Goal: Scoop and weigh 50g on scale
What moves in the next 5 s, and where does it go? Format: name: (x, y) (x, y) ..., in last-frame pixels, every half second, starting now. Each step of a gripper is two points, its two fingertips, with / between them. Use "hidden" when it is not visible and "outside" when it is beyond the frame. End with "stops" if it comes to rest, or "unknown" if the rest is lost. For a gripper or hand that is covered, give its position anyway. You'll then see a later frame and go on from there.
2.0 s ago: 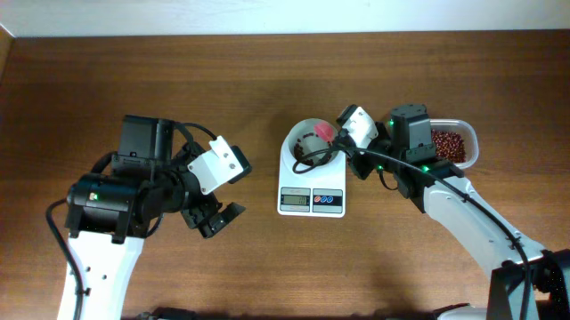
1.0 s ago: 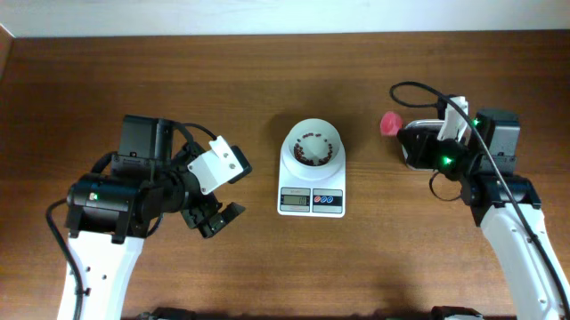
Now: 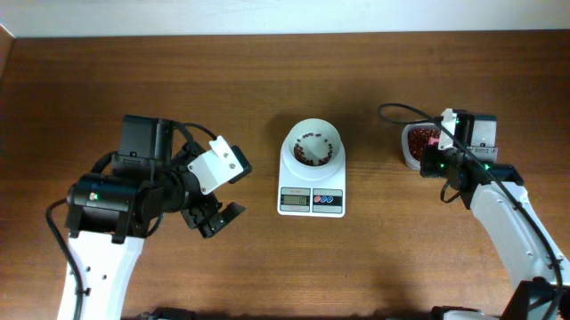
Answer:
pink measuring scoop: (434, 142) (436, 151) (426, 144) (382, 129) (336, 121) (325, 129) (340, 128) (409, 146) hidden (469, 129) (444, 147)
robot's right gripper: (434, 153)/(434, 153) (441, 156)/(441, 156) (445, 151)/(445, 152) (425, 140)/(425, 140) (347, 124)/(347, 124) (336, 138)/(336, 138) (340, 128)/(340, 128) (410, 168)/(410, 168) (470, 169)/(470, 169) (471, 133)/(471, 133) (440, 151)/(440, 152)

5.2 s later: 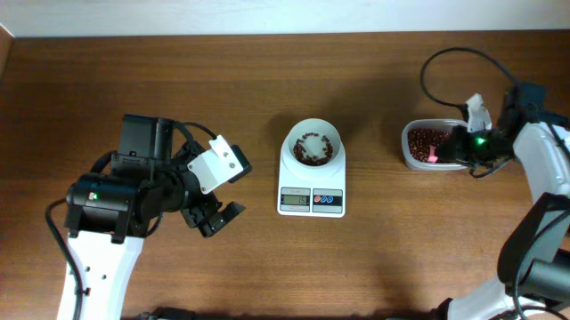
pink measuring scoop: (435, 155) (449, 151) (465, 140) (404, 141) (342, 142) (318, 139) (318, 136) (320, 139) hidden (450, 144) (446, 142)
robot's right gripper: (436, 152)/(437, 152) (458, 150)/(458, 150) (478, 143)/(478, 144) (446, 129)/(446, 130) (344, 131)/(345, 131) (328, 131)/(328, 131) (326, 135)/(326, 135) (327, 138)/(327, 138) (455, 130)/(455, 130) (455, 133)/(456, 133) (448, 143)/(449, 143)

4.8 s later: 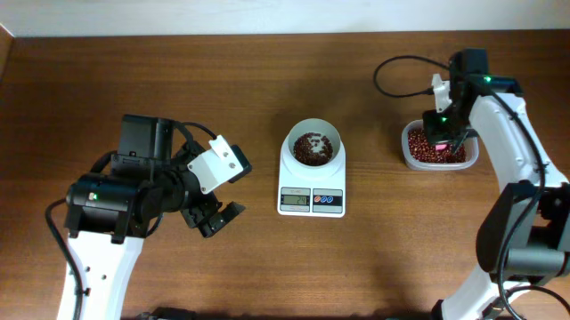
pink measuring scoop: (441, 144) (454, 140) (366, 139) (320, 145) (317, 140) hidden hidden (455, 155) (451, 144) (391, 134) (342, 132)
robot's right gripper: (438, 136)/(439, 136) (473, 142)/(473, 142) (387, 133)/(387, 133) (331, 146)/(332, 146) (328, 134)/(328, 134) (331, 115)/(331, 115) (457, 131)/(458, 131) (444, 152)/(444, 152) (451, 148)/(452, 148) (436, 127)/(436, 127) (333, 138)/(334, 138)

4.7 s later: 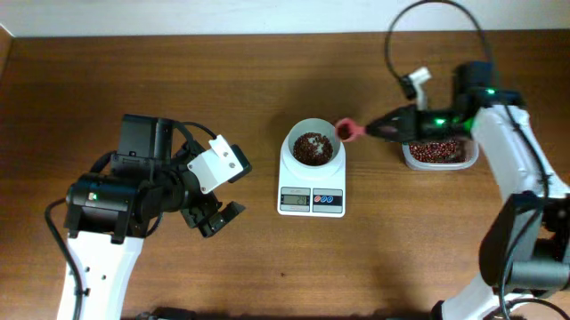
pink measuring scoop: (352, 130) (336, 134) (327, 137) hidden (460, 139) (453, 146) (468, 135) (382, 126) (330, 136) (328, 133) (336, 130)
robot's right gripper: (371, 129)/(371, 129) (326, 132)/(326, 132) (329, 137)/(329, 137) (371, 107)/(371, 107) (440, 137)/(441, 137) (463, 142)/(463, 142) (485, 136)/(485, 136) (372, 121)/(372, 121) (336, 132)/(336, 132) (336, 128)/(336, 128) (332, 128)/(332, 128)

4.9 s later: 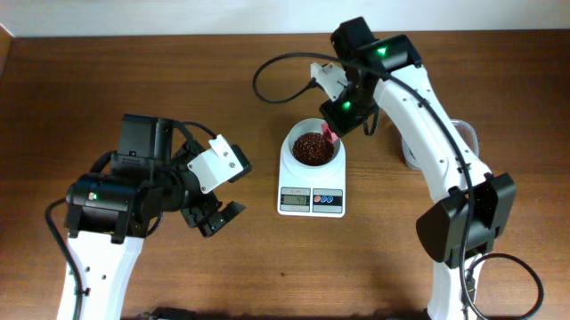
pink measuring scoop: (330, 132) (361, 124) (393, 117) (421, 114) (431, 130) (441, 143) (444, 142) (401, 119) (350, 115) (333, 123) (330, 127)
robot's right gripper: (333, 125)/(333, 125) (330, 117)/(330, 117) (330, 119)/(331, 119) (461, 110)/(461, 110) (422, 140)/(423, 140) (458, 140)/(458, 140) (458, 139)/(458, 139) (414, 117)/(414, 117) (368, 109)/(368, 110) (339, 121)/(339, 121) (334, 129)/(334, 129)

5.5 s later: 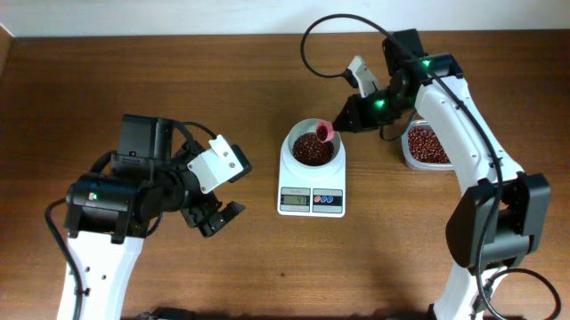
pink measuring scoop: (327, 131) (327, 131) (326, 131) (325, 131) (325, 132) (322, 135) (320, 136) (336, 135) (405, 128) (436, 120) (466, 111)
robot's right gripper: (336, 126)/(336, 126) (335, 126)/(336, 126) (335, 126)/(336, 126) (335, 126)/(335, 126) (335, 127)/(335, 127) (330, 131)/(330, 131) (326, 132)/(327, 132) (346, 126)/(346, 126) (432, 132)/(432, 132) (453, 134)/(453, 134) (465, 114)/(465, 114)

